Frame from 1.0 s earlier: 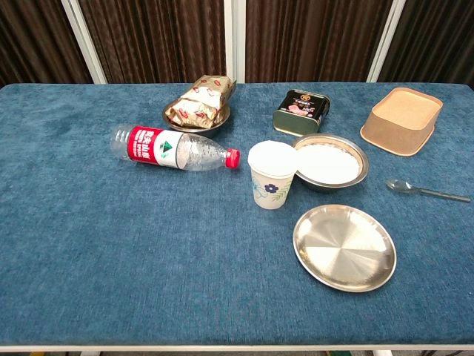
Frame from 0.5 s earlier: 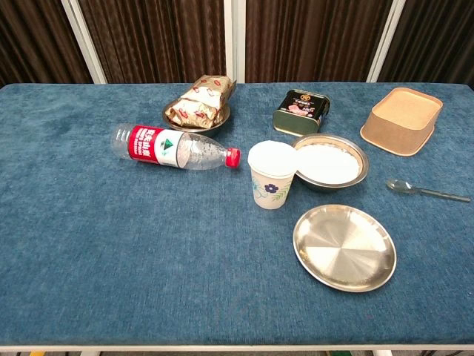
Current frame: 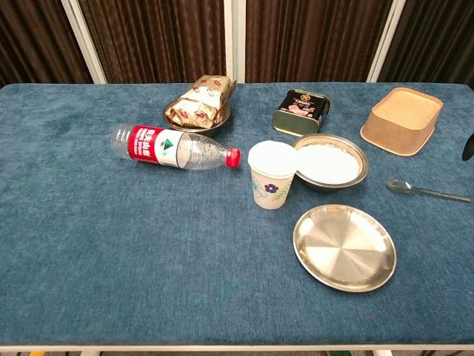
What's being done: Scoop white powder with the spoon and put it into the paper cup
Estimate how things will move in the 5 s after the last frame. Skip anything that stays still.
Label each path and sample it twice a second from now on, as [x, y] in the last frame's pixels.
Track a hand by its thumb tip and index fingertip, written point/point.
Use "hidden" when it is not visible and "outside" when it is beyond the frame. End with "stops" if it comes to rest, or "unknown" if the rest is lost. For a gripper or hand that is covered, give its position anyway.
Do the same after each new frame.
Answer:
clear plastic spoon: [425, 191] [425, 191] [425, 191] [424, 191] [417, 174] [397, 135] [345, 147] [341, 156] [341, 154] [342, 138] [320, 124]
right robot hand: [473, 182]/[464, 159] [450, 194]/[441, 179] [442, 196]/[444, 190] [437, 197]/[444, 193] [433, 178]/[439, 174] [419, 136]/[424, 130] [366, 139]/[368, 132] [355, 152]/[361, 145] [361, 148]/[367, 141] [362, 136]/[368, 129] [339, 122]/[343, 114]

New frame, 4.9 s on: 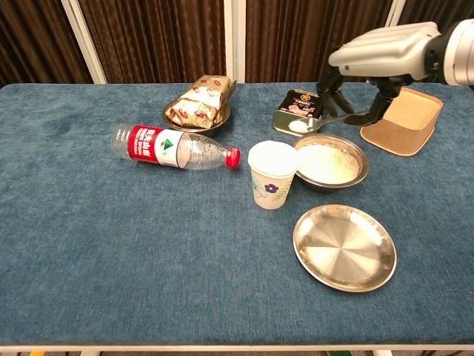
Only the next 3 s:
clear plastic spoon: [326, 122] [295, 133] [279, 135] [281, 131] [283, 129] [313, 124] [333, 169]
right robot hand: [346, 121]/[351, 113] [312, 127]/[311, 119] [296, 116]/[285, 113] [295, 113]/[283, 111] [298, 112]/[286, 110] [327, 120]/[329, 110] [349, 172]/[354, 159]

